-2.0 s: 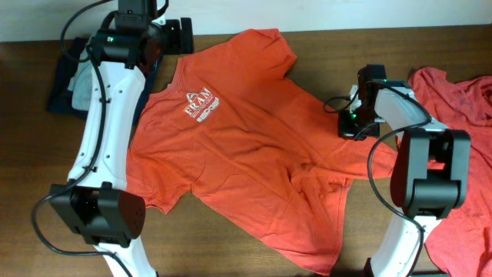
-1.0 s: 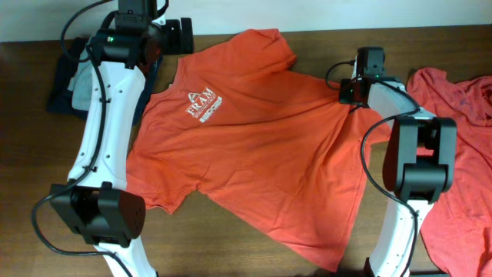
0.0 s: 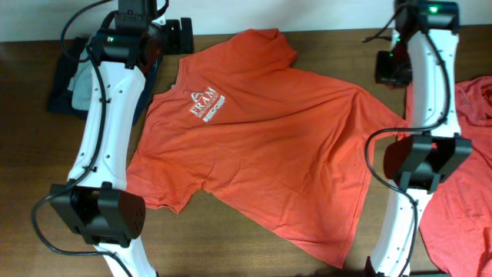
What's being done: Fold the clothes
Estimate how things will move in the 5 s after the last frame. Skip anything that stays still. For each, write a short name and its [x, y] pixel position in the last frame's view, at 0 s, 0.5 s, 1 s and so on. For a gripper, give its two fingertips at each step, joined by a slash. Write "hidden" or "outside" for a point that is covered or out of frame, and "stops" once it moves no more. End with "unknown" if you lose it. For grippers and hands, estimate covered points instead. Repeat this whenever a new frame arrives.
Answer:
orange t-shirt with white logo: [260, 142] [260, 142] [260, 142] [260, 142] [269, 138] [273, 136] stops
robot's left gripper: [147, 35]/[188, 33] [147, 35]/[188, 33] [147, 35]/[188, 33] [147, 35]/[188, 33] [147, 35]/[188, 33] [147, 35]/[188, 33] [147, 35]/[188, 33] [147, 36]/[188, 34] [146, 71]/[186, 68] [143, 82]/[184, 78] [143, 82]/[184, 78]
robot's right gripper: [391, 88]/[391, 88] [385, 117]/[385, 117] [374, 117]/[374, 117] [375, 109]/[375, 109] [384, 84]/[384, 84] [399, 54]/[417, 59] [406, 43]/[429, 51] [408, 83]/[438, 93] [378, 162]/[406, 173] [367, 184]/[395, 196] [366, 185]/[395, 198]

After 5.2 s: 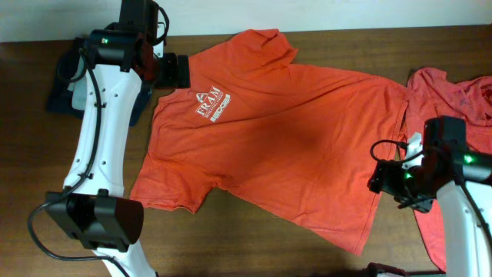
robot's left gripper: [143, 82]/[184, 78] [143, 82]/[184, 78] [143, 82]/[184, 79] [143, 82]/[184, 79] [143, 82]/[184, 79] [143, 82]/[184, 79] [143, 82]/[184, 78] [143, 82]/[184, 78] [143, 82]/[184, 78] [143, 77]/[184, 73] [145, 64]/[182, 61]
robot's right gripper: [368, 183]/[398, 196] [362, 190]/[391, 207] [348, 214]/[373, 234] [347, 214]/[376, 239] [347, 219]/[376, 248] [347, 228]/[369, 255] [346, 240]/[364, 263] [349, 237]/[361, 254] [355, 246]/[355, 246] stops

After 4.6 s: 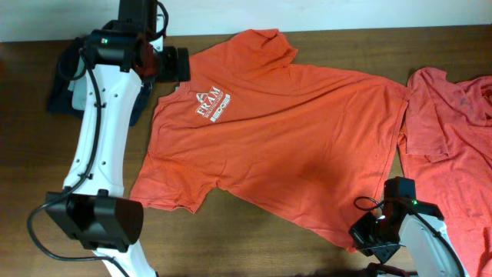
orange t-shirt with white logo: [273, 136] [273, 136] [273, 136] [273, 136] [273, 136] [272, 135] [271, 135] [272, 132] [277, 127] [281, 119] [284, 111]
robot's left gripper: [143, 73]/[184, 70] [142, 70]/[180, 68] [117, 126]/[154, 121] [135, 173]/[153, 169] [136, 187]/[156, 182] [145, 187]/[145, 187] [141, 175]/[141, 175] [142, 165]/[142, 165] [154, 135]/[154, 135] [159, 107]/[159, 107] [171, 88]/[171, 88]
robot's right gripper: [355, 246]/[355, 246] [355, 246]/[355, 246] [354, 245]/[355, 246] [354, 245]/[355, 246] [354, 245]/[355, 246] [355, 245]/[355, 245] [357, 234]/[357, 234] [362, 221]/[362, 221] [364, 216]/[364, 216] [370, 194]/[371, 194] [369, 180]/[369, 180]

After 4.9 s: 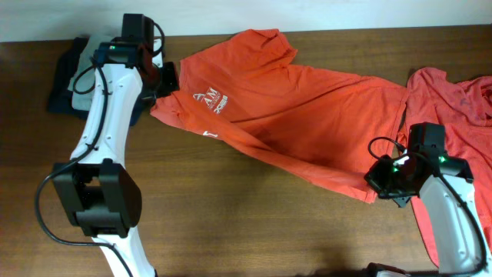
robot's left gripper: [169, 89]/[169, 89] [167, 88]/[167, 88] [171, 85]/[171, 85] [174, 81]/[181, 79] [169, 79]/[187, 75] [158, 90]/[175, 81] [143, 96]/[171, 75] stops
robot's right gripper: [369, 183]/[369, 183] [375, 166]/[375, 166] [377, 167]/[377, 167] [373, 163]/[384, 173] [376, 152]/[384, 157] [327, 143]/[345, 143] [312, 151]/[324, 146] [288, 148]/[298, 140] [278, 152]/[286, 144] stops

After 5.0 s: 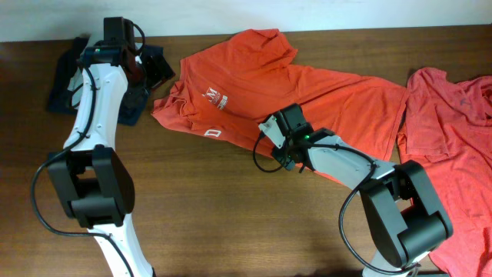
robot's right gripper: [281, 151]/[287, 144] [282, 143]/[284, 141] [287, 134]/[289, 133] [282, 153]/[289, 145] [282, 153]/[285, 149] [281, 148]/[284, 145] [285, 141]/[286, 141] [288, 122]/[288, 122] [294, 118]/[298, 115] [289, 122]/[308, 108] [290, 115]/[305, 105]

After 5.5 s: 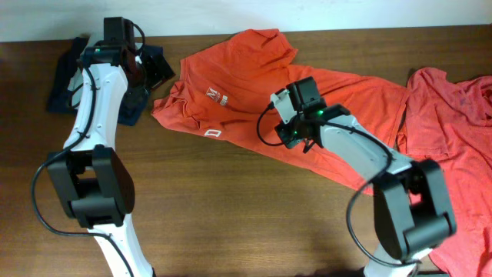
robot's right gripper: [284, 129]/[285, 129] [292, 121]/[292, 121] [309, 108]/[310, 108] [320, 125]/[320, 125] [324, 156]/[330, 154] [336, 168]/[344, 166] [336, 169]/[346, 167] [339, 169]/[341, 169] [339, 172]/[343, 171] [340, 171]/[344, 170] [340, 166]/[345, 165]

